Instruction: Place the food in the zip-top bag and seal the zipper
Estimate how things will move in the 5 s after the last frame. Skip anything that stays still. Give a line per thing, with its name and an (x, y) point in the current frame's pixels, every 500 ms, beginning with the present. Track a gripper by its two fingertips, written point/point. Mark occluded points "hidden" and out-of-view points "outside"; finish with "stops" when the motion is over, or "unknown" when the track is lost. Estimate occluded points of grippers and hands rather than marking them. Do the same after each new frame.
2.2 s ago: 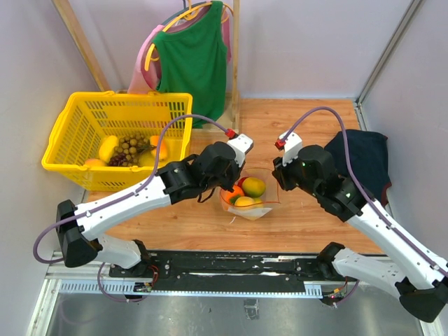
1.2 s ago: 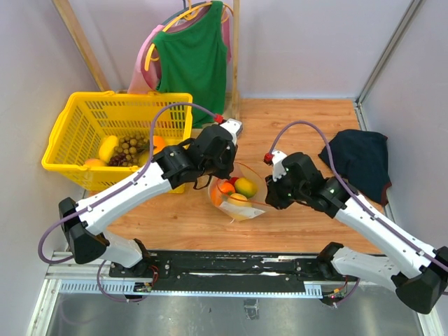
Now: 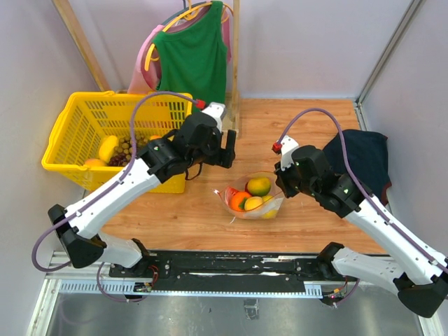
orange-yellow papaya: (159, 148) (159, 148) (159, 148) hidden hidden hidden hidden hidden (174, 125) (215, 143) (248, 176)
orange with green leaf: (241, 202) (244, 208) stops
small golden-yellow fruit: (253, 204) (257, 209) (258, 210) stops
robot's left gripper: (211, 148)/(234, 154) (150, 124)/(177, 118) (144, 145)/(166, 135) (152, 152)/(171, 141) (153, 154)/(170, 145) (154, 155)/(168, 147) (156, 153)/(171, 145) (151, 142)/(168, 135) (167, 136)/(185, 136) (207, 145)/(223, 156) (247, 178)/(256, 197)

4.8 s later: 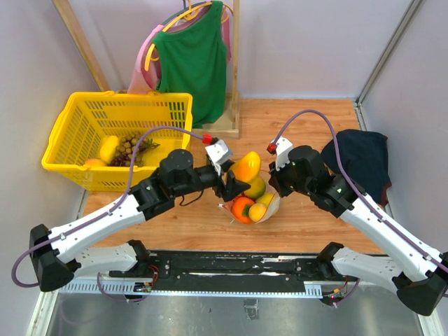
clear zip-top bag with red zipper: (251, 198) (252, 198) (252, 198) (252, 197) (252, 198) (252, 198) (250, 201) (249, 204) (242, 202) (237, 201) (234, 202)
orange-yellow papaya: (245, 169) (254, 191) (249, 194) (243, 196) (243, 199) (245, 202) (245, 198) (245, 194) (241, 189) (238, 186) (235, 187)
orange with green leaf: (244, 210) (244, 211) (243, 211) (243, 210) (244, 210) (246, 212) (242, 213) (238, 214) (231, 210) (224, 207) (223, 209)
small golden-yellow fruit: (257, 212) (257, 213) (256, 211) (256, 210) (258, 209) (261, 209) (260, 209) (258, 209) (251, 207) (244, 205) (242, 207)
yellow lemon: (265, 202) (265, 202) (265, 201) (265, 201) (266, 199) (267, 196) (266, 206) (264, 216) (253, 217) (244, 218) (242, 218)
watermelon slice: (235, 204) hidden hidden hidden hidden hidden hidden (227, 216) (220, 213) (214, 210) (211, 212)
robot's left gripper: (240, 169)/(251, 186) (251, 187)/(259, 207) (245, 188)/(254, 208) (240, 186)/(250, 209) (223, 185)/(236, 208) (220, 199)/(230, 221) (229, 211)/(229, 212) (228, 197)/(229, 199) (222, 189)/(223, 190) stops
robot's right gripper: (269, 181)/(270, 181) (269, 181)/(270, 181) (269, 181)/(270, 181) (269, 181)/(270, 181) (271, 179)/(271, 179) (271, 177)/(271, 177) (272, 178)/(272, 178) (281, 178)/(281, 178) (273, 182)/(279, 178) (267, 189)/(282, 173) (251, 197)/(261, 173)

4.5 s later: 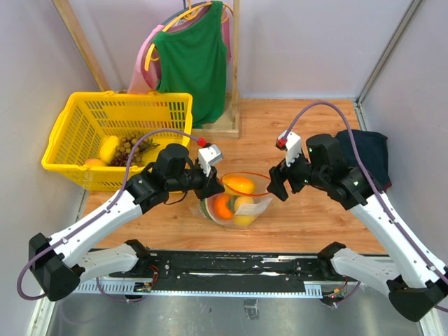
clear zip-top bag with red zipper: (237, 201) (234, 202) (232, 204) (232, 207) (232, 210) (231, 209) (231, 209) (239, 205) (248, 199) (247, 201) (244, 202)
orange-yellow papaya: (238, 186) (235, 187) (233, 188) (234, 193) (234, 198) (233, 198) (232, 198) (237, 195) (243, 191) stops
orange with green leaf: (224, 207) (223, 209) (222, 212) (221, 213) (220, 215) (221, 216) (221, 218) (229, 215) (240, 210) (239, 212) (235, 212)
small golden-yellow fruit: (244, 205) (242, 207) (240, 209) (240, 210) (239, 211) (244, 210) (248, 210) (252, 208) (257, 205) (256, 207) (253, 205)
yellow lemon: (244, 218) (242, 218) (242, 219) (240, 222) (239, 225) (240, 224) (240, 224) (251, 220) (265, 214) (264, 216) (259, 216)
watermelon slice: (214, 210) (211, 212) (209, 213) (208, 216) (207, 218) (208, 218) (209, 219) hidden hidden hidden (223, 215)
robot's left gripper: (224, 188)/(225, 189) (221, 189)/(222, 190) (220, 194)/(221, 195) (219, 197)/(219, 198) (219, 199)/(219, 200) (219, 201)/(219, 203) (217, 205)/(217, 206) (216, 206)/(216, 207) (217, 203)/(217, 205) (217, 203)/(217, 204) (224, 198)/(225, 200)
robot's right gripper: (268, 188)/(283, 173) (251, 197)/(261, 173) (230, 199)/(234, 172) (227, 200)/(228, 182) (228, 197)/(228, 196) (237, 199)/(238, 186) (259, 193)/(268, 174) (266, 192)/(266, 192) (272, 179)/(272, 179) (267, 175)/(267, 175) (276, 172)/(276, 172)

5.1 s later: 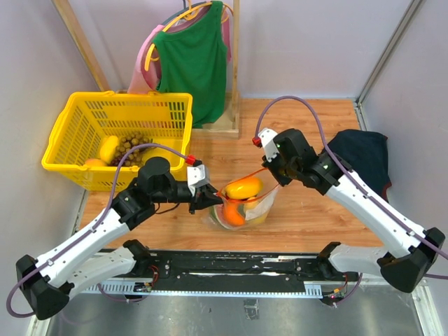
clear zip-top bag with red zipper: (243, 202) (246, 199) (249, 197) (243, 202) (238, 207) (237, 207) (235, 207) (232, 208) (231, 209) (237, 209) (240, 208)
orange-yellow papaya: (243, 188) (246, 187) (248, 185) (246, 191) (244, 197) (245, 198) (245, 199) (244, 199) (244, 200) (248, 200) (252, 201)
orange with green leaf: (234, 213) (235, 209) (236, 205) (228, 207) (220, 209) (220, 210) (219, 210) (221, 208) (223, 207) (229, 208) (232, 207)
small golden-yellow fruit: (252, 206) (253, 204) (253, 203) (246, 209) (240, 215) (239, 215) (239, 216) hidden hidden hidden hidden
yellow lemon: (257, 217) (259, 213) (260, 210) (248, 216) (237, 223) (235, 223) (233, 223) (235, 222) (236, 222) (241, 223) (244, 224)
watermelon slice: (222, 216) (225, 212) (228, 208) (220, 210) (212, 212) (211, 212) (210, 212) (209, 212) (210, 213) (218, 214) (222, 213)
robot's left gripper: (225, 199)/(225, 201) (220, 198)/(220, 200) (220, 198)/(221, 199) (219, 197)/(219, 198) (219, 195)/(220, 197) (218, 196)/(219, 198) (218, 196)/(219, 198) (218, 197)/(219, 198) (219, 197)/(219, 199) (216, 187)/(222, 203) (221, 185)/(227, 198)
robot's right gripper: (275, 173)/(275, 173) (273, 172)/(273, 171) (278, 176)/(279, 174) (251, 192)/(263, 170) (229, 202)/(236, 174) (225, 205)/(233, 177) (226, 206)/(233, 179) (227, 204)/(233, 183) (231, 194)/(231, 194) (238, 195)/(238, 195) (240, 195)/(240, 195)

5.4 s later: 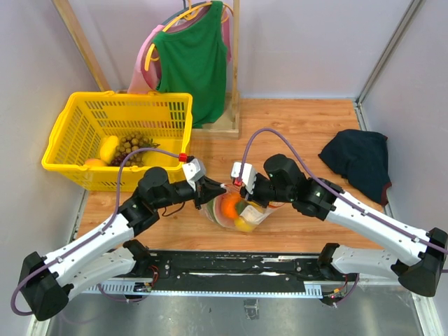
clear zip-top bag with red zipper: (239, 208) (239, 209) (232, 210) (233, 211) (233, 211) (233, 212) (231, 213) (226, 215) (219, 217) (224, 215) (228, 213)
orange-yellow papaya: (253, 201) (255, 200) (251, 199) (249, 201) (250, 201) (251, 202) (249, 202) (243, 204) (237, 206) (243, 204) (247, 203)
orange with green leaf: (232, 207) (230, 209) (228, 210) (227, 210) (227, 211) (227, 212) (226, 212) (221, 212) (217, 213) (221, 212) (224, 210)
yellow lemon: (244, 223) (242, 223) (242, 223) (240, 226) (240, 227) (237, 228) (236, 229) (227, 230) (218, 232) (225, 231) (230, 229)
watermelon slice: (220, 212) (218, 213) (214, 216) (214, 217) (213, 217) (212, 218) (210, 218) (205, 218) (198, 220) (203, 218) (207, 217)
robot's left gripper: (226, 189)/(226, 189) (226, 194)/(226, 195) (224, 198)/(224, 198) (223, 194)/(224, 200) (225, 196)/(225, 197) (225, 198)/(225, 198) (226, 198)/(226, 198) (225, 196)/(225, 196) (224, 194)/(225, 196) (228, 191)/(229, 196) (229, 193)/(229, 193)
robot's right gripper: (241, 196)/(242, 193) (236, 202)/(239, 184) (233, 198)/(233, 195) (233, 197)/(233, 197) (233, 198)/(234, 197) (225, 198)/(226, 185) (222, 194)/(222, 192) (225, 193)/(225, 191) (228, 195)/(228, 193) stops

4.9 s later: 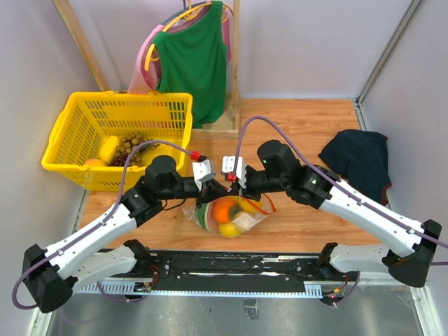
clear zip-top bag with red zipper: (227, 213) (229, 211) (235, 207) (241, 204) (243, 206) (244, 207) (242, 208) (240, 207) (238, 205) (232, 203) (231, 202)
orange-yellow papaya: (246, 203) (248, 200) (252, 197) (255, 196) (257, 196) (258, 197) (255, 196) (251, 194) (248, 192) (244, 189) (243, 187)
orange with green leaf: (224, 210) (224, 208) (229, 202) (232, 201) (233, 202) (233, 203) (232, 204) (230, 203) (229, 203) (223, 202) (222, 201)
yellow lemon: (230, 229) (232, 227) (243, 220) (248, 218) (249, 219) (249, 219) (250, 222) (249, 221) (249, 219) (243, 218) (242, 216)
watermelon slice: (207, 217) (209, 215) (218, 211) (223, 208) (225, 210) (226, 211) (224, 213) (222, 211) (221, 210) (216, 209) (214, 208)
robot's left gripper: (230, 193)/(230, 193) (225, 189)/(225, 189) (219, 187)/(219, 187) (214, 187)/(214, 187) (213, 175)/(223, 193) (227, 185)/(231, 199) (227, 189)/(227, 189) (218, 187)/(218, 187) (213, 184)/(213, 184) (205, 181)/(206, 181) (204, 181)/(204, 181)
robot's right gripper: (229, 193)/(229, 191) (235, 191)/(235, 189) (241, 188)/(241, 187) (244, 188)/(245, 186) (247, 192)/(247, 190) (245, 193)/(246, 191) (246, 191)/(246, 189) (246, 189)/(246, 187) (252, 189)/(252, 188) (267, 193)/(268, 192) (277, 189)/(278, 187)

